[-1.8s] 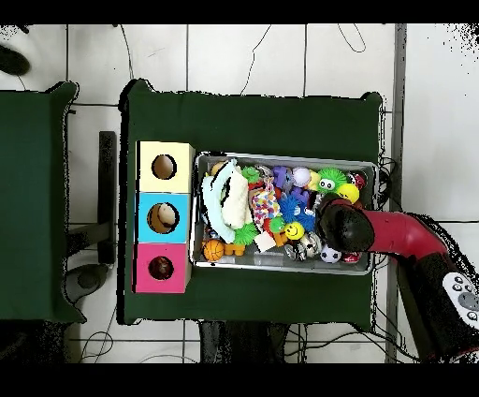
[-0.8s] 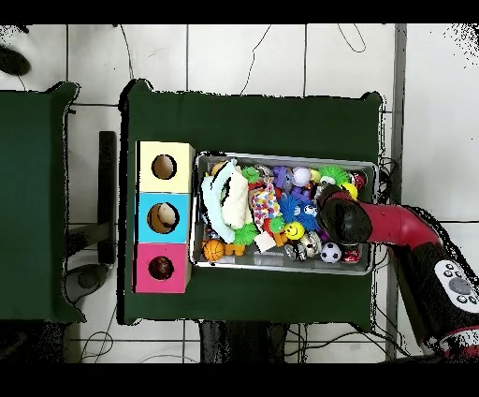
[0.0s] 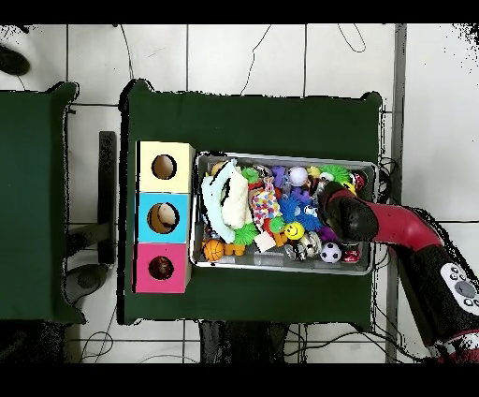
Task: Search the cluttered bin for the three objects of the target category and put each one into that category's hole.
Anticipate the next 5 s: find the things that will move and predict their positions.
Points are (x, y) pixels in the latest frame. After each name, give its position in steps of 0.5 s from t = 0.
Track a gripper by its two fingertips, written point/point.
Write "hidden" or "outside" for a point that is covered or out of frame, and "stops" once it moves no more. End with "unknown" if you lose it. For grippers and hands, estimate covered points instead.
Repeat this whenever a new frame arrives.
large green spiky ball with eyes: (334, 179) (332, 179) (327, 178) (321, 178) (321, 178) (321, 179) stops
white baseball: (298, 176) (294, 175) stops
gripper: (314, 177)/(326, 180) (310, 175)/(322, 179) (303, 176)/(315, 179) (306, 178)/(306, 178) (306, 179)/(306, 179) (306, 188)/(306, 188) (310, 200)/(310, 200) (316, 193)/(316, 193) (311, 183)/(316, 183) (311, 187)/(325, 189) (315, 179)/(330, 181)

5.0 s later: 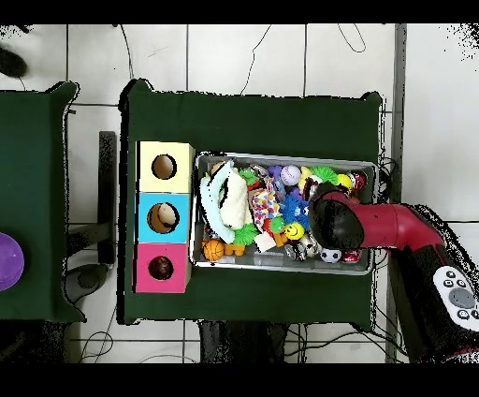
gripper: (316, 177)/(331, 179) (323, 161)/(338, 162) (323, 158)/(338, 160) (323, 159)/(338, 161) (323, 160)/(338, 162) (323, 160)/(337, 163) (325, 165)/(338, 169) (321, 180)/(333, 184) (308, 180)/(321, 184) (309, 174)/(317, 175) (312, 174)/(312, 174)

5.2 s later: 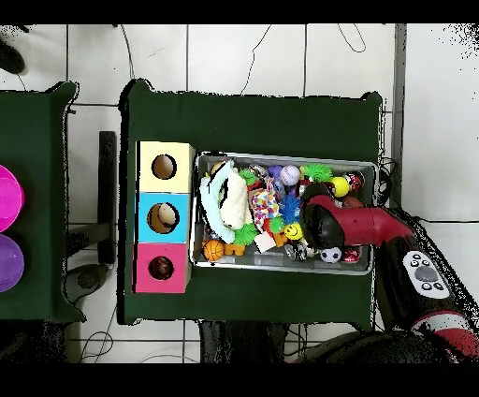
pale yellow toy duck: (303, 178) (303, 179) (316, 181) stops
large green spiky ball with eyes: (318, 175) (319, 182) (321, 202) (308, 215) (298, 225) stops
white baseball: (290, 175) (290, 175) (302, 177) stops
gripper: (312, 174)/(312, 174) (321, 187)/(322, 187) (323, 204)/(323, 204) (310, 217)/(310, 217) (292, 226)/(307, 229) (291, 226)/(307, 229) (305, 212)/(320, 215) (327, 201)/(342, 205) (328, 196)/(343, 200) (320, 190)/(334, 193) (313, 185)/(327, 188)

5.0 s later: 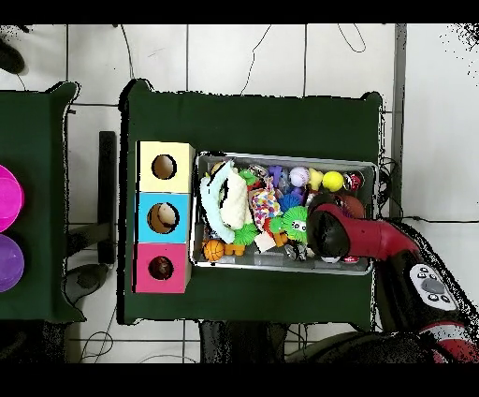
pale yellow toy duck: (315, 179) (315, 179) (315, 179) (314, 178) (314, 175) (315, 174) (316, 174) (318, 173) (324, 168) (333, 159) (320, 157)
gripper: (313, 185)/(327, 188) (313, 185)/(327, 187) (314, 183)/(327, 186) (310, 183)/(323, 185) (310, 177)/(323, 178) (309, 169)/(322, 171) (316, 170)/(317, 170) (316, 170)/(317, 171) (323, 166)/(324, 167) (331, 159)/(332, 159) (319, 158)/(321, 158)

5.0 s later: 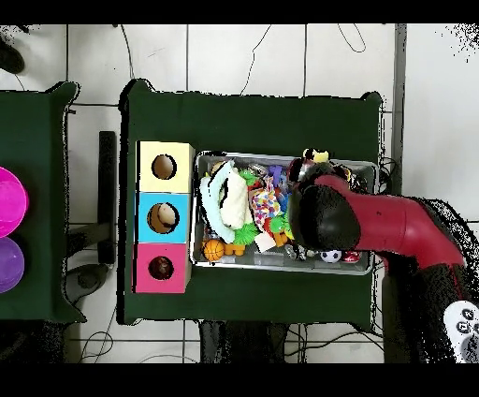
pale yellow toy duck: (320, 157) (292, 170) (270, 188) (256, 205) (237, 228) (219, 247) (195, 260) (178, 269) (177, 262) (182, 254) (181, 251)
gripper: (318, 158)/(320, 158) (291, 172)/(292, 172) (270, 189)/(271, 189) (258, 207)/(259, 207) (239, 228)/(240, 229) (223, 250)/(224, 251) (199, 258)/(200, 258) (180, 268)/(181, 268) (182, 260)/(182, 261) (187, 248)/(188, 249) (188, 246)/(189, 247)

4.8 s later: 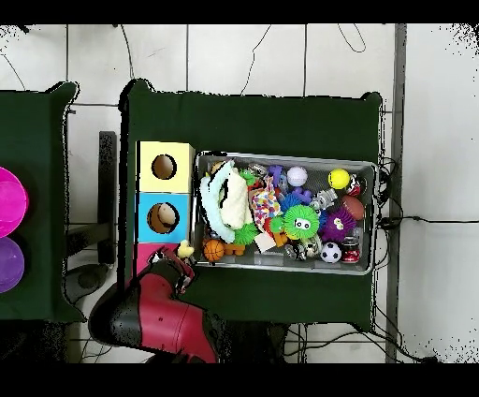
pale yellow toy duck: (185, 250) (173, 251) (161, 255) (158, 258) (162, 260) (166, 261) (172, 261) (173, 263) (172, 264) (166, 263) (161, 264)
gripper: (188, 247)/(189, 247) (178, 247)/(179, 247) (163, 250)/(164, 251) (163, 254)/(164, 255) (168, 257)/(169, 257) (169, 257)/(170, 258) (177, 256)/(178, 257) (177, 260)/(177, 261) (176, 261)/(177, 262) (170, 261)/(171, 261) (164, 261)/(165, 262)

